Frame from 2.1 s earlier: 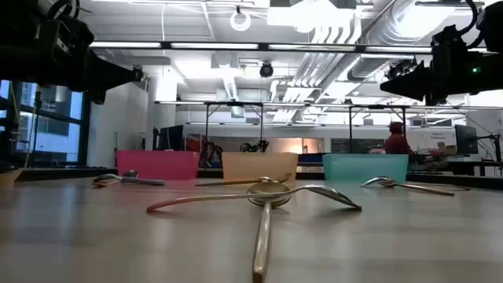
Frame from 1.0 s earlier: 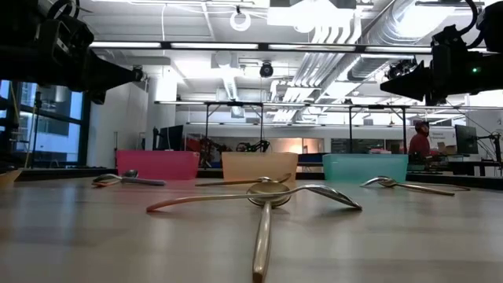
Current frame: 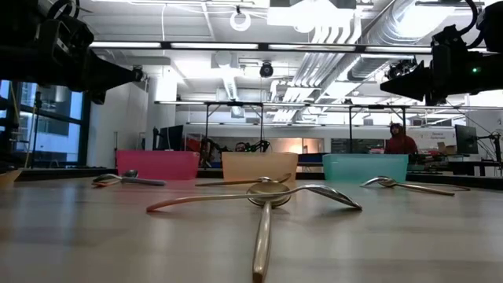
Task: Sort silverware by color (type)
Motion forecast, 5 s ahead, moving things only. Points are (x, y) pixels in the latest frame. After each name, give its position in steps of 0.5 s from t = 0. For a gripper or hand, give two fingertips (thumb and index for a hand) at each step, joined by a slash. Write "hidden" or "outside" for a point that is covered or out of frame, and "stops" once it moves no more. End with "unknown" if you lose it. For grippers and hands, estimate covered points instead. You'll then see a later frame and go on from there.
silver spoon: (412, 184) (412, 184) (412, 184) (412, 184) (412, 184) (412, 184) (410, 183) (403, 179) (384, 156) (366, 137) (364, 156)
gold spoon: (413, 187) (413, 187) (413, 187) (413, 187) (413, 187) (413, 187) (413, 187) (409, 186) (402, 185) stops
robot's right gripper: (381, 88)/(381, 88) (381, 87)/(381, 87) (387, 43)/(387, 43) (369, 91)/(369, 91) (388, 147)/(391, 149) (410, 176)/(411, 175) (409, 189)/(410, 188) (410, 191)/(410, 191) (387, 158)/(387, 158) (364, 130)/(364, 130) (359, 159)/(359, 159)

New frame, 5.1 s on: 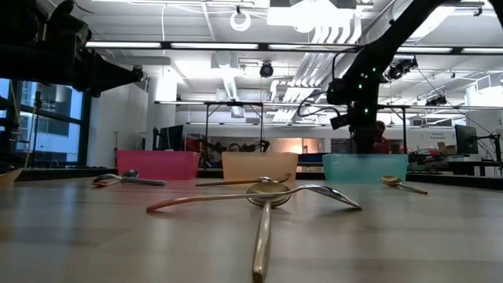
robot's left gripper: (139, 78)/(139, 78) (139, 78)/(139, 78) (140, 76)/(140, 76) (140, 75)/(140, 75) (140, 75)/(140, 75) (140, 69)/(140, 69) (140, 69)/(140, 69) (141, 92)/(141, 92) (145, 110)/(145, 110) (147, 136)/(147, 135) (144, 163)/(140, 163)
robot's right gripper: (361, 164)/(361, 164) (360, 172)/(360, 172) (358, 155)/(358, 155) (362, 158)/(362, 158) (360, 158)/(360, 158) (364, 162)/(364, 162) (364, 168)/(365, 167) (333, 129)/(333, 129) (317, 110)/(317, 110) (315, 104)/(315, 104) (317, 107)/(317, 107)

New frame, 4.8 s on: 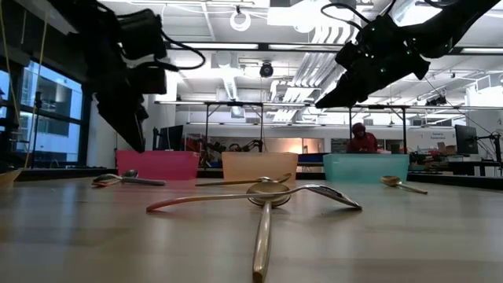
gray-handled spoon: (129, 180) (131, 179) (130, 179) (131, 179) (127, 178) (177, 179) (228, 179) (258, 179) stops
robot's left gripper: (143, 151)/(141, 150) (140, 178)/(134, 181) (144, 171)/(139, 175) (136, 182)/(132, 185) (137, 177)/(136, 178) (187, 150)/(187, 150) (230, 109)/(230, 109) (227, 116)/(227, 116) (207, 114)/(207, 114) (191, 131)/(191, 131) (192, 128)/(192, 128)
robot's right gripper: (316, 106)/(316, 106) (315, 104)/(315, 104) (312, 99)/(312, 99) (312, 98)/(312, 98) (312, 95)/(312, 95) (310, 98)/(310, 98) (306, 101)/(306, 101) (295, 114)/(294, 115) (267, 154)/(264, 152) (262, 170)/(253, 161) (253, 186)/(243, 172)

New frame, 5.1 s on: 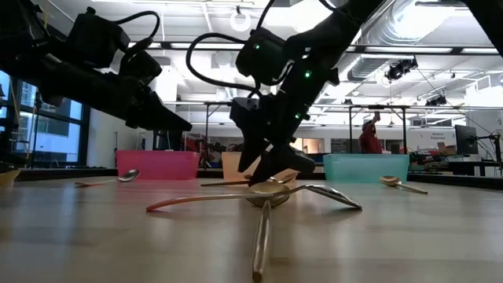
gray-handled spoon: (258, 179) (253, 179) (253, 179) (255, 178) (257, 176) (260, 154) (263, 137) (260, 149) hidden hidden hidden
gold spoon: (251, 182) (255, 182) (259, 181) (263, 180) (267, 180) stops
human hand: outside outside outside outside outside outside outside (477, 16)/(427, 50) (443, 47)/(408, 95) outside outside
robot's left gripper: (192, 128)/(192, 128) (192, 128)/(192, 128) (192, 128)/(192, 128) (192, 128)/(192, 128) (192, 128)/(192, 128) (193, 124)/(193, 124) (194, 118)/(194, 118) (195, 115)/(195, 115) stops
robot's right gripper: (250, 186)/(242, 173) (245, 179)/(244, 177) (244, 178)/(243, 177) (248, 183)/(246, 180) (250, 184)/(249, 183) (238, 161)/(238, 161) (249, 136)/(249, 136) (245, 147)/(245, 147) (245, 160)/(245, 159) (251, 139)/(252, 139) (250, 104)/(250, 104)

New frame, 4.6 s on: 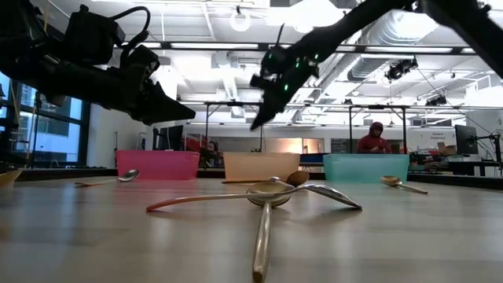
gold spoon: (268, 180) (268, 180) (268, 180) (268, 180) (268, 180) (267, 180) (265, 179) (254, 167) (223, 127) (163, 124) hidden
robot's left gripper: (195, 116)/(195, 116) (199, 113)/(199, 113) (206, 122)/(206, 122) (224, 135)/(224, 135) (254, 160)/(255, 160) (258, 176)/(258, 178) (255, 186)/(255, 186) (249, 163)/(249, 163) (214, 124)/(214, 125) (162, 124)/(162, 124) (164, 155)/(164, 155)
robot's right gripper: (251, 127)/(251, 127) (256, 99)/(256, 99) (281, 110)/(281, 110) (286, 117)/(286, 117) (287, 122)/(287, 122) (287, 121)/(287, 121) (287, 121)/(287, 121) (291, 120)/(291, 120) (293, 120)/(293, 120) (291, 112)/(291, 112) (291, 112)/(291, 112)

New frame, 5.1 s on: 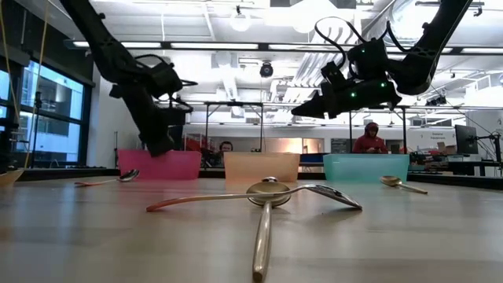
robot's left gripper: (167, 158)/(167, 158) (168, 156)/(170, 158) (171, 146)/(171, 147) (201, 125)/(201, 125) (208, 112)/(208, 112) (214, 109)/(214, 109) (214, 109)/(214, 109) (200, 124)/(200, 124) (198, 123)/(198, 123) (199, 123)/(199, 123) (204, 118)/(204, 118)
robot's right gripper: (291, 112)/(291, 112) (291, 113)/(291, 113) (290, 111)/(290, 111) (292, 121)/(292, 121) (293, 131)/(293, 131) (301, 153)/(301, 153) (385, 159)/(379, 161) outside outside outside outside

